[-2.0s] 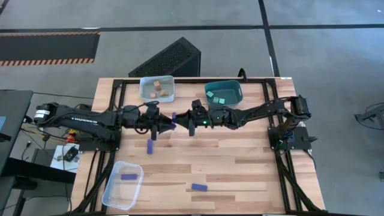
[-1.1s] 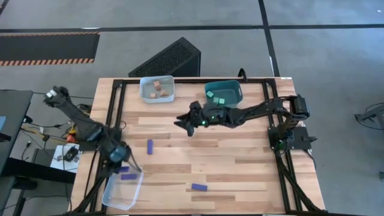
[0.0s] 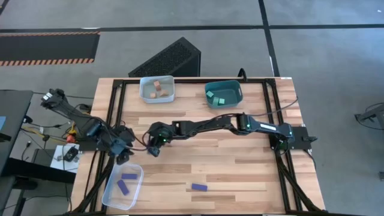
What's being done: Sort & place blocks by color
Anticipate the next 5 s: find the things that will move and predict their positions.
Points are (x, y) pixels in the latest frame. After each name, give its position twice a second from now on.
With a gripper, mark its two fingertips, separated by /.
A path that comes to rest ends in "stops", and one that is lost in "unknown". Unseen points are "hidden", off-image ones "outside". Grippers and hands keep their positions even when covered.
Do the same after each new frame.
purple rectangular block: hidden hidden (149, 150) hidden (170, 147) hidden (163, 141) (163, 141) hidden hidden hidden
robot's left gripper: (132, 147)/(133, 154) (135, 141)/(137, 147) (135, 141)/(137, 147) (136, 139)/(139, 145) (139, 138)/(142, 144) (138, 138)/(139, 144) (131, 136)/(133, 143) (133, 133)/(135, 139) (134, 132)/(137, 138) (140, 130)/(143, 136) (140, 120)/(144, 124)
robot's right gripper: (147, 146)/(148, 144) (148, 143)/(148, 142) (153, 147)/(153, 147) (174, 142)/(174, 142) (175, 145)/(177, 142) (163, 151)/(171, 143) (169, 152)/(176, 146) (171, 148)/(175, 139) (164, 146)/(166, 136) (168, 141)/(169, 138) (170, 127)/(170, 124)

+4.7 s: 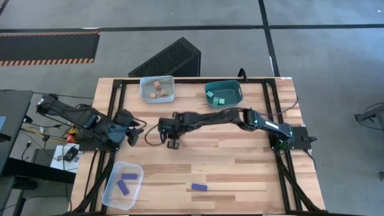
purple rectangular block: hidden (161, 137) (174, 135) (188, 123) (192, 117) (192, 118) (191, 118) (184, 112) (181, 109) (181, 107) (174, 113)
robot's left gripper: (140, 125)/(144, 130) (141, 121)/(144, 125) (141, 118)/(145, 122) (168, 113)/(171, 117) (188, 118)/(190, 121) (192, 118)/(193, 119) (191, 117)/(191, 117) (179, 110)/(179, 111) (179, 108)/(179, 109) (178, 107)/(178, 108) (172, 111)/(173, 112)
robot's right gripper: (170, 136)/(171, 133) (165, 133)/(165, 130) (176, 152)/(177, 149) (191, 125)/(192, 122) (196, 122)/(197, 118) (196, 123)/(197, 120) (195, 123)/(199, 116) (223, 86)/(231, 81) (258, 58)/(259, 58) (281, 34)/(281, 34) (261, 54)/(261, 54)

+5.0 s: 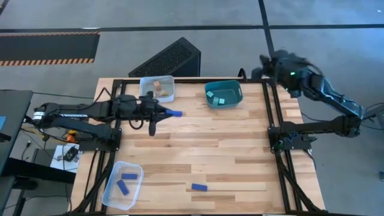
purple rectangular block: (174, 113) (164, 131) (142, 161) (125, 183) stops
purple rectangular block: (199, 187) (199, 187) (199, 187) (199, 187) (199, 187) (199, 187) (199, 187) (199, 187) (199, 185) (195, 160) (190, 130)
robot's left gripper: (172, 111)/(173, 112) (165, 130)/(165, 131) (139, 168)/(139, 169) (121, 184)/(121, 185) (124, 179)/(123, 183) (125, 170)/(124, 178) (140, 142)/(140, 150) (147, 134)/(147, 144) (152, 131)/(153, 142) (162, 130)/(164, 139) (176, 122)/(179, 125)
robot's right gripper: (261, 54)/(261, 54) (223, 103)/(223, 103) (205, 126)/(205, 126) (191, 132)/(191, 132) (190, 141)/(190, 141) (167, 108)/(167, 108) (191, 158)/(191, 158) (198, 196)/(198, 187) (199, 192)/(201, 180) (195, 160)/(196, 158) (191, 134)/(192, 131)

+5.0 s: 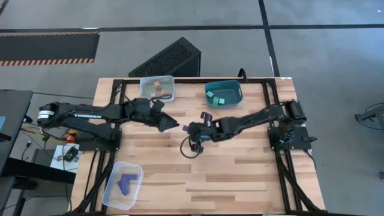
purple rectangular block: (190, 130) (188, 123) (188, 120) (181, 128) (181, 125) hidden hidden (181, 111) (180, 111) (178, 112) (143, 144)
robot's left gripper: (176, 122)/(179, 125) (181, 121)/(183, 122) (180, 119)/(182, 119) (178, 118)/(182, 119) (168, 110)/(171, 113) (155, 107)/(160, 110) (154, 106)/(159, 108) (169, 109)/(173, 111) (179, 113)/(182, 114) (180, 112)/(180, 112) (146, 143)/(146, 143)
robot's right gripper: (191, 134)/(192, 131) (188, 126)/(188, 123) (188, 122)/(188, 119) (184, 119)/(184, 119) (182, 122)/(183, 118) (177, 130)/(182, 123) (183, 132)/(185, 129) (182, 117)/(183, 113) (181, 115)/(182, 112) (180, 117)/(181, 112) (187, 116)/(192, 107)

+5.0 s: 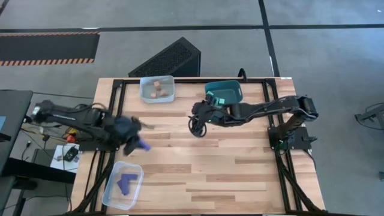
purple rectangular block: (143, 144) (125, 175) (129, 178) (133, 182) (137, 184) stops
robot's left gripper: (146, 143)/(146, 143) (125, 174)/(124, 176) (131, 171)/(131, 177) (158, 148)/(158, 152) (174, 111)/(174, 111) (169, 106)/(169, 106) (157, 110)/(157, 110) (154, 121)/(154, 121) (150, 126)/(150, 126) stops
robot's right gripper: (187, 116)/(192, 107) (199, 112)/(204, 105) (204, 108)/(206, 101) (221, 102)/(221, 101) (236, 110)/(236, 109) (248, 115)/(248, 115) (253, 118)/(253, 117) (244, 129)/(244, 128) (245, 135)/(245, 135) stops

